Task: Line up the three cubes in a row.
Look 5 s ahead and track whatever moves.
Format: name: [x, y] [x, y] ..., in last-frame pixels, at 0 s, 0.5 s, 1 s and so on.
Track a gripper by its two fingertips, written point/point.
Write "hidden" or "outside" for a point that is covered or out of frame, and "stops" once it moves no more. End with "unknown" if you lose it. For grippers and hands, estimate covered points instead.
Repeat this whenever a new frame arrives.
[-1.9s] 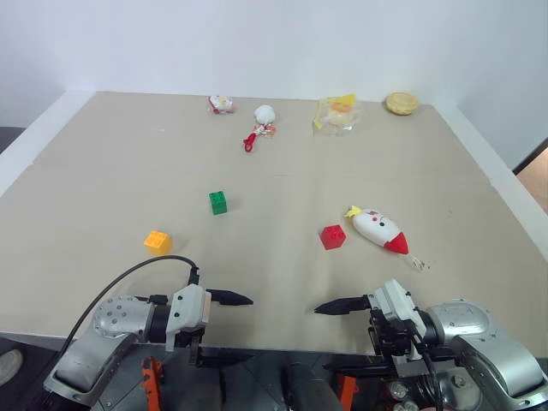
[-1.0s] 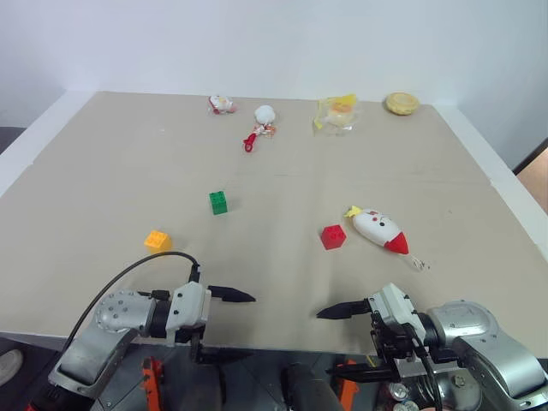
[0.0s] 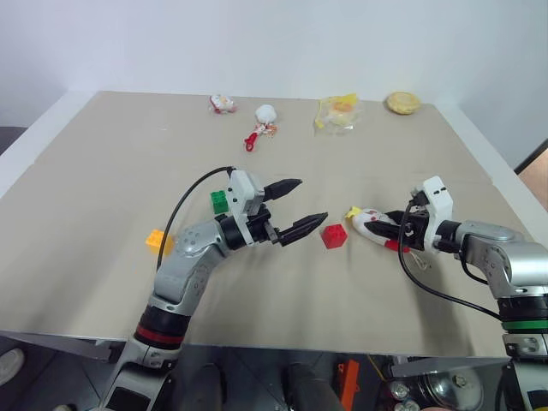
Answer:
white and red snowman plush toy: [378, 229] [445, 240] [513, 250] [535, 258] stops
red cube: [333, 236] [333, 236] [333, 236] [333, 236] [333, 236] [333, 236] [338, 243] [347, 253] [348, 269] [350, 278] [351, 279]
left gripper: [302, 181]/[328, 214] [330, 187]/[352, 227] [358, 193]/[375, 240] [345, 197]/[361, 242] [313, 200]/[328, 240] [281, 202]/[295, 239] [275, 206]/[287, 243] [276, 213]/[286, 253] [277, 234]/[282, 278] [276, 238]/[282, 281] [244, 200]/[269, 223]
right gripper: [378, 215]/[364, 223] [444, 224]/[430, 230] [510, 233]/[497, 236] [495, 237]/[481, 240] [428, 232]/[409, 233] [360, 226]/[337, 227] [343, 233]/[323, 240] [345, 244]/[331, 261] [343, 260]/[337, 282] [334, 263]/[338, 296] [316, 219]/[317, 260]

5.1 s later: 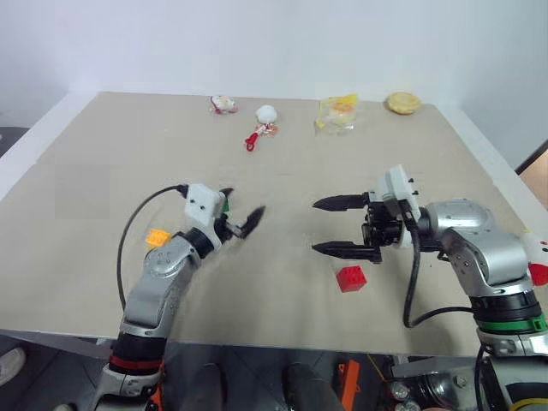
green cube: [218, 202] [218, 202] hidden hidden [238, 211] [280, 253] [285, 272] [292, 277] [295, 277] [292, 280] [292, 280]
left gripper: [233, 188]/[265, 205] [208, 190]/[241, 191] [203, 199]/[242, 198] [215, 197]/[237, 196] [231, 205]/[248, 208] [287, 244]/[294, 264] [292, 264]/[297, 285] [300, 270]/[303, 291] [302, 269]/[306, 291] [307, 264]/[307, 303] [229, 240]/[244, 266]
right gripper: [312, 205]/[311, 247] [301, 190]/[295, 229] [307, 184]/[297, 218] [307, 181]/[298, 215] [312, 189]/[305, 225] [334, 224]/[333, 271] [340, 231]/[337, 278] [341, 231]/[338, 278] [341, 235]/[337, 281] [341, 234]/[337, 280] [315, 210]/[311, 256]

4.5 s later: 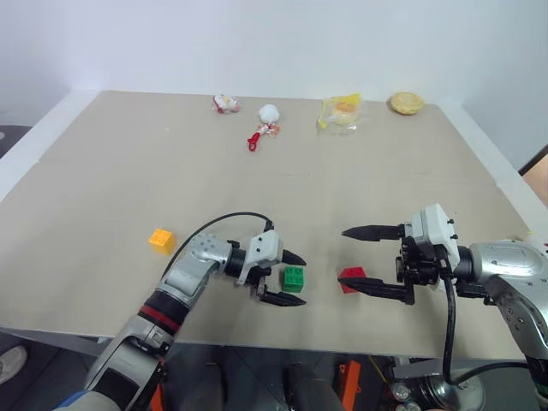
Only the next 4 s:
yellow cube: [158, 242] [158, 242] [158, 242] [158, 242] [160, 241] [218, 255] [232, 267] [235, 273] [235, 276]
left gripper: [307, 264]/[307, 303] [229, 240]/[244, 266] [152, 217]/[182, 229] [154, 227]/[184, 238] [159, 232]/[182, 239] [230, 250]/[237, 265] [248, 265]/[247, 282] [250, 243]/[253, 266] [248, 198]/[259, 229]
right gripper: [341, 234]/[337, 280] [315, 210]/[311, 256] [289, 187]/[285, 232] [286, 188]/[283, 234] [286, 189]/[284, 235] [311, 214]/[310, 262] [324, 223]/[321, 271] [332, 215]/[325, 263] [341, 199]/[329, 245]

